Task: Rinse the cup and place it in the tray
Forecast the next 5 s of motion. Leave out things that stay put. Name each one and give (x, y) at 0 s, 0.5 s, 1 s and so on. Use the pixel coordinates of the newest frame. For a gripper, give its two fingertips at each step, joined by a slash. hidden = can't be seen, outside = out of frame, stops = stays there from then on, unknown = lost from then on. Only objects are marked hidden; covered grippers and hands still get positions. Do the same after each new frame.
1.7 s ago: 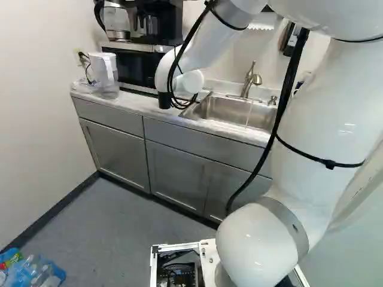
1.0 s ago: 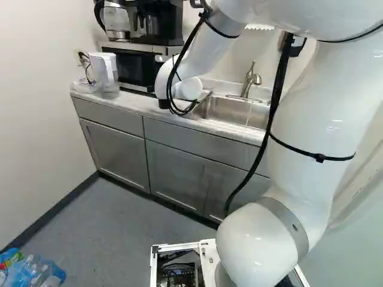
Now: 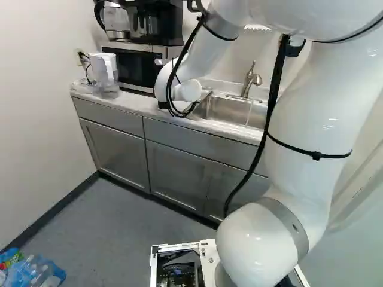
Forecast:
black cup: (163, 96) (169, 90) (175, 84) (184, 77) (193, 76) (202, 78) (211, 81) (220, 83) (229, 92) (237, 100) (244, 107)
robot gripper: (158, 94)/(170, 96) (163, 88)/(175, 90) (169, 82)/(181, 84) (179, 75)/(191, 77) (188, 74)/(200, 76) (197, 76)/(209, 78) (206, 78)/(218, 81) (215, 81)/(227, 83) (223, 89)/(235, 92) (231, 98)/(243, 100) (239, 104)/(251, 107)

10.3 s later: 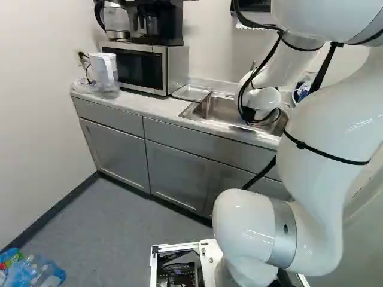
black cup: (251, 108) (251, 108) (251, 108) (251, 108) (251, 108) (251, 108) (251, 108) (245, 106) (236, 103) (228, 96) (226, 91)
robot gripper: (246, 105)/(258, 108) (246, 105)/(258, 108) (246, 105)/(258, 108) (246, 105)/(258, 108) (246, 105)/(258, 108) (246, 105)/(258, 108) (245, 105)/(257, 108) (239, 104)/(251, 106) (230, 101)/(242, 103) (223, 93)/(235, 96) (220, 89)/(232, 91)

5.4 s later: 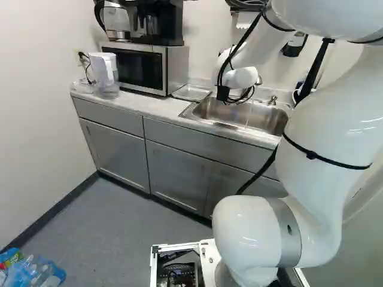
black cup: (224, 88) (225, 84) (225, 82) (225, 81) stops
robot gripper: (218, 85)/(230, 88) (220, 81)/(232, 83) (220, 79)/(231, 83) (220, 77)/(231, 82) (221, 76)/(230, 83) (223, 74)/(228, 84) (225, 74)/(227, 85) (227, 74)/(225, 85) (229, 75)/(222, 84) (231, 76)/(221, 83) (232, 77)/(220, 81)

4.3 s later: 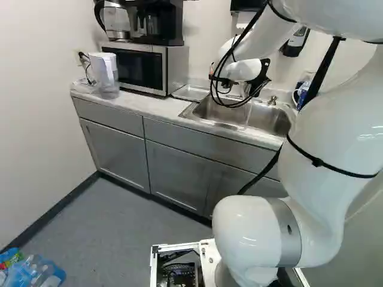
robot gripper: (230, 75)/(221, 83) (231, 77)/(221, 82) (232, 78)/(220, 81) (230, 75)/(221, 83) (229, 74)/(223, 85) (226, 74)/(225, 85) (224, 74)/(228, 85) (222, 75)/(229, 84) (221, 76)/(230, 83) stops

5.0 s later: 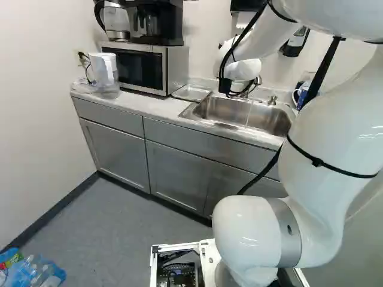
black cup: (226, 81) (221, 79) (212, 77) (204, 80) (199, 83) (198, 85) stops
robot gripper: (220, 78)/(232, 80) (215, 77)/(227, 79) (206, 75)/(219, 77) (198, 78)/(211, 79) (193, 80)/(206, 82) (189, 81)/(206, 84) (186, 79)/(207, 81) (185, 73)/(208, 76) (187, 67)/(210, 70) (191, 62)/(214, 65) (197, 59)/(220, 62)

